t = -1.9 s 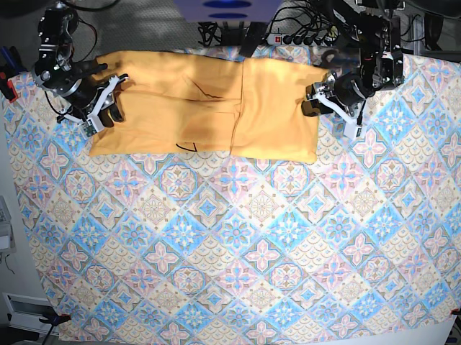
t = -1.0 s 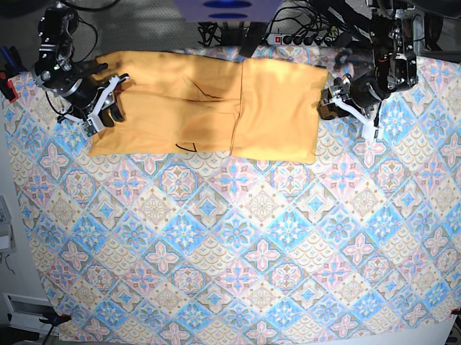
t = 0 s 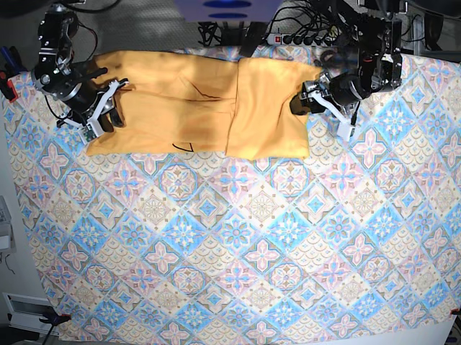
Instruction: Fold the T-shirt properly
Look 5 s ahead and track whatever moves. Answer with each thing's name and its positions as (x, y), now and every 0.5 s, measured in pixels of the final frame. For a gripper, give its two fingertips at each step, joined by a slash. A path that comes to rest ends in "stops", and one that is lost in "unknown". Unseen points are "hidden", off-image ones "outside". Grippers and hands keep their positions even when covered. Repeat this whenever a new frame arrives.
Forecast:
yellow T-shirt: (202, 105) (203, 106) (205, 105) (218, 106) (228, 107) (228, 107) (228, 107) (228, 107) (223, 113) (209, 127) (220, 134)
robot's left gripper: (310, 107)/(293, 107) (310, 109)/(300, 110) (310, 107)/(308, 107) (333, 113)/(331, 113) (333, 114)/(331, 114) (333, 114)/(331, 114) (333, 114)/(331, 114) (332, 114)/(330, 114) (332, 114)/(330, 114) (291, 119)/(289, 120) (285, 125)/(283, 126)
robot's right gripper: (119, 117)/(111, 121) (119, 117)/(111, 121) (119, 116)/(111, 120) (119, 116)/(110, 120) (114, 105)/(98, 111) (124, 112)/(107, 118) (135, 102)/(119, 105) (146, 103)/(132, 105) (157, 102)/(155, 102) (137, 138)/(135, 138) (176, 156)/(175, 158)

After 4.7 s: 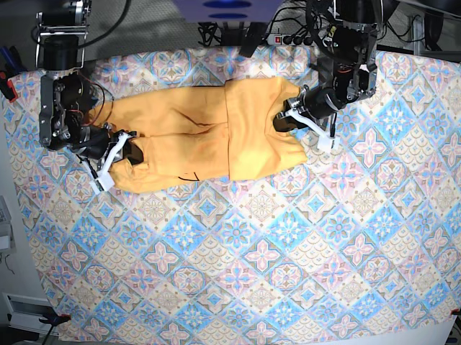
yellow T-shirt: (203, 133) (231, 135) (250, 135) (255, 131) (260, 132) (264, 133) (265, 134) (267, 135) (270, 134) stops
robot's left gripper: (277, 123)/(275, 124) (296, 127)/(295, 127) (296, 127)/(294, 127) (296, 127)/(294, 127) (296, 127)/(295, 127) (306, 129)/(304, 130) (302, 132)/(301, 133) (305, 140)/(304, 141) (319, 136)/(311, 141) (313, 128)/(303, 133) (332, 119)/(322, 126)
robot's right gripper: (141, 150)/(139, 151) (200, 151)/(198, 153) (265, 145)/(264, 147) (278, 126)/(267, 142) (259, 147)/(243, 169) (204, 162)/(200, 165) (258, 134)/(255, 138) (275, 104)/(274, 108) (259, 136)/(258, 139) (273, 147)/(265, 158) (279, 150)/(272, 161)

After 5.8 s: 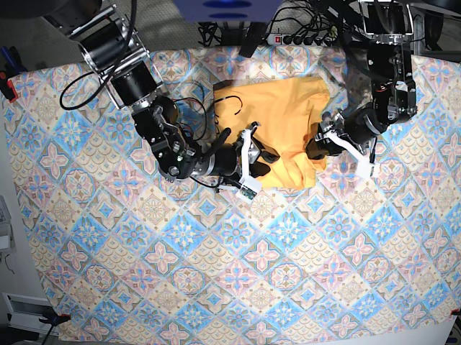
yellow T-shirt: (271, 134) (270, 134) (270, 133) (270, 133) (271, 134) (275, 139) (278, 145) stops
robot's left gripper: (322, 149)/(308, 151) (318, 155)/(302, 151) (331, 167)/(301, 151) (317, 164)/(288, 147) (301, 162)/(299, 162) (324, 189)/(323, 188) (324, 205)/(323, 205) (351, 201)/(338, 201) (338, 161)/(324, 161) (291, 117)/(288, 116) (283, 102)/(283, 102)
robot's right gripper: (270, 150)/(262, 161) (270, 151)/(262, 162) (271, 151)/(263, 162) (271, 154)/(263, 165) (260, 165)/(251, 175) (250, 168)/(241, 178) (251, 165)/(242, 175) (249, 165)/(240, 175) (249, 184)/(240, 195) (233, 191)/(232, 193) (246, 201)/(245, 203)

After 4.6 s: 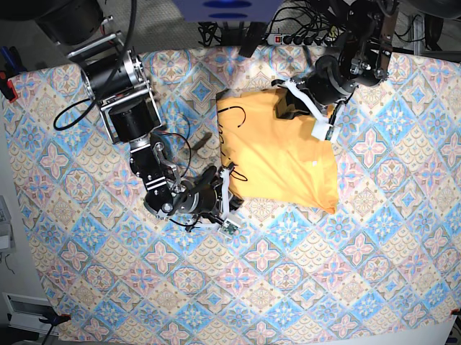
yellow T-shirt: (280, 146) (278, 144) (276, 143) (274, 144) (276, 145) (277, 145) (271, 145) (244, 159) (231, 168) stops
robot's left gripper: (281, 112)/(280, 112) (289, 104)/(288, 104) (297, 129)/(296, 129) (276, 163)/(275, 163) (296, 124)/(296, 123) (312, 96)/(312, 96) (313, 119)/(313, 119) (293, 158)/(292, 158) (266, 194)/(265, 194) (334, 196)/(333, 196) (385, 163)/(384, 163)
robot's right gripper: (232, 196)/(230, 197) (241, 190)/(239, 191) (207, 169)/(206, 171) (175, 158)/(174, 160) (193, 181)/(192, 183) (210, 174)/(209, 175) (202, 163)/(201, 165) (185, 149)/(184, 151) (174, 151)/(172, 153) (212, 163)/(211, 165) (268, 143)/(267, 145)

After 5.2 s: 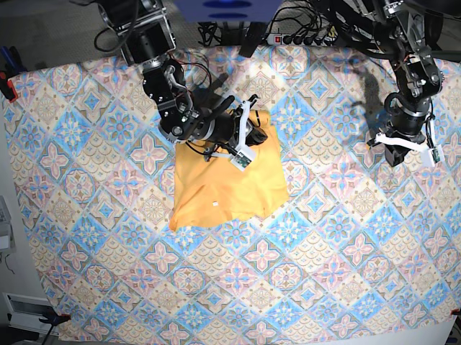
yellow T-shirt: (228, 170) (228, 171) (222, 174) (193, 184) (164, 194) (135, 206) stops
robot's left gripper: (390, 161)/(389, 161) (390, 159)/(389, 160) (386, 154)/(385, 155) (388, 151)/(388, 151) (388, 150)/(387, 151) (388, 150)/(387, 150) (382, 120)/(381, 120) (369, 70)/(369, 70) (361, 29)/(360, 30) outside outside
robot's right gripper: (259, 130)/(258, 131) (280, 127)/(279, 129) (292, 123)/(291, 125) (247, 141)/(246, 142) (191, 167)/(189, 168) (154, 179)/(152, 180) (144, 163)/(142, 165) (105, 100)/(103, 101) (98, 40)/(97, 40) outside outside

